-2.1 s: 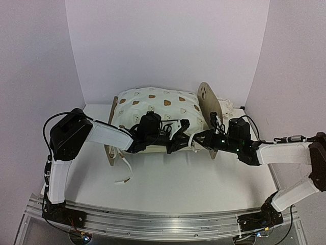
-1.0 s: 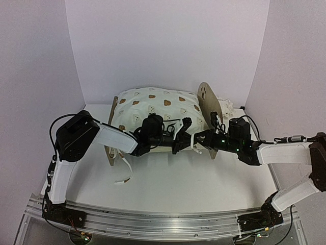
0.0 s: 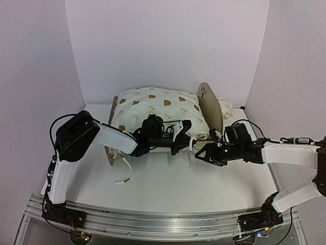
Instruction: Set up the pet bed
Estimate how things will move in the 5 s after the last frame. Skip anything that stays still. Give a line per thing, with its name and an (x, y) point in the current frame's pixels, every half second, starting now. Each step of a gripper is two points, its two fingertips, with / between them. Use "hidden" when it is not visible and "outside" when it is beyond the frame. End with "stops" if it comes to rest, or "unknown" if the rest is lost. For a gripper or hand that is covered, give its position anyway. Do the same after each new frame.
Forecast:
robot's left gripper: (195, 142)/(195, 142) (195, 142)/(195, 142) (193, 150)/(193, 150) (189, 166)/(189, 166) (183, 180)/(183, 180) (182, 180)/(182, 180) (190, 179)/(190, 179) (196, 180)/(196, 180) (195, 181)/(195, 181) (192, 176)/(188, 190) (178, 165)/(174, 182)
robot's right gripper: (196, 156)/(204, 159) (196, 154)/(197, 155) (221, 138)/(221, 139) (230, 117)/(230, 117) (222, 108)/(222, 108) (225, 106)/(225, 106) (231, 140)/(231, 140) (229, 177)/(229, 177) (231, 167)/(231, 167) (233, 163)/(242, 167) (229, 146)/(241, 151)

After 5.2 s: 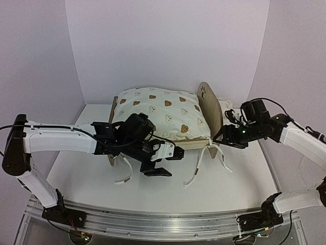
robot's left gripper: (173, 158)/(170, 175) (128, 118)/(132, 131) (110, 146)/(111, 159) (111, 152)/(109, 163) (114, 154)/(113, 162) (113, 157)/(112, 162) (114, 134)/(114, 134) (114, 139)/(114, 139) (115, 142)/(117, 151) (118, 139)/(120, 150) (122, 147)/(122, 148)
robot's right gripper: (214, 140)/(226, 143) (169, 152)/(181, 150) (149, 160)/(160, 157) (145, 163)/(155, 160) (144, 163)/(154, 159) (144, 163)/(154, 160) (144, 162)/(155, 159) (144, 162)/(155, 159) (142, 161)/(153, 158) (141, 162)/(152, 158) (139, 159)/(149, 156)

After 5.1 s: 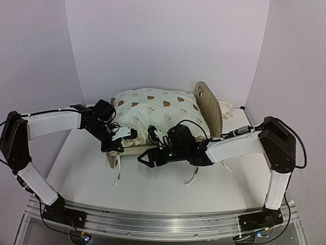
wooden pet bed frame: (165, 126) (165, 122) (165, 114) (165, 108) (165, 108) (165, 111) (165, 116) (164, 122) stops
large bear-print cushion with ties: (158, 116) (159, 112) (159, 105) (160, 100) (160, 100) (160, 102) (158, 109) (156, 114) stops
robot's left gripper: (122, 149)/(122, 150) (124, 144)/(125, 146) (128, 132)/(128, 134) (131, 125)/(132, 126) (132, 124)/(133, 126) (132, 126)/(133, 127) (128, 141)/(128, 143) (126, 142)/(128, 150) (117, 135)/(116, 151) (127, 159)/(121, 175) (130, 171)/(126, 182)
robot's right gripper: (138, 160)/(148, 157) (119, 161)/(129, 160) (125, 161)/(133, 162) (125, 158)/(136, 157) (120, 155)/(130, 153) (133, 156)/(133, 156) (136, 174)/(136, 174) (137, 183)/(137, 182) (142, 193)/(142, 193) (134, 190)/(134, 189) (137, 193)/(137, 193)

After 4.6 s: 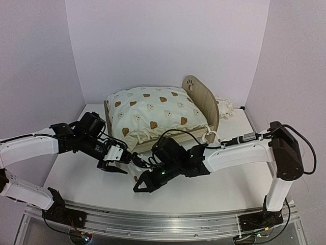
robot's left gripper: (132, 159)/(127, 173) (132, 171)/(127, 184) (138, 174)/(138, 175) (128, 178)/(128, 178) (128, 176)/(128, 176) (139, 166)/(139, 166) (141, 157)/(141, 157) (145, 156)/(145, 156) (140, 155)/(144, 169) (123, 159)/(122, 175) (130, 170)/(130, 171)
robot's right gripper: (135, 191)/(135, 191) (137, 193)/(137, 193) (138, 192)/(138, 192) (153, 175)/(162, 174) (154, 169)/(163, 163) (162, 178)/(172, 171) (165, 183)/(165, 183) (143, 197)/(143, 196) (137, 187)/(137, 187) (135, 173)/(135, 173) (130, 170)/(130, 170)

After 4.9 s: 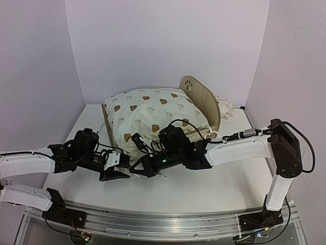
robot's left gripper: (130, 168)/(129, 177) (125, 163)/(125, 163) (116, 168)/(116, 168) (116, 170)/(116, 170) (116, 166)/(116, 166) (124, 163)/(124, 163) (131, 165)/(131, 165) (131, 167)/(131, 167) (131, 167)/(131, 167) (130, 166)/(130, 166) (128, 167)/(130, 168)
robot's right gripper: (131, 170)/(131, 170) (131, 164)/(135, 162) (127, 167)/(132, 166) (130, 163)/(130, 163) (129, 165)/(129, 165) (127, 167)/(127, 167) (129, 174)/(134, 172) (140, 164)/(147, 164) (132, 156)/(137, 159) (129, 153)/(131, 155) (138, 156)/(138, 156)

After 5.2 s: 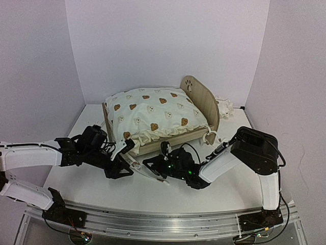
robot's left gripper: (129, 167)/(132, 174) (147, 174)/(143, 188) (160, 171)/(156, 184) (163, 175)/(160, 183) (152, 177)/(152, 177) (106, 168)/(106, 168) (87, 177)/(87, 177) (87, 177)/(87, 177) (88, 178)/(88, 178) (96, 173)/(95, 176) (97, 168)/(93, 182)
robot's right gripper: (144, 161)/(145, 162) (154, 164)/(154, 164) (156, 163)/(156, 163) (158, 162)/(159, 162) (160, 164)/(161, 164) (147, 130)/(148, 130) (140, 109)/(141, 109) (142, 100)/(143, 100) (146, 100)/(146, 100) (128, 146)/(128, 146) (133, 201)/(142, 193)

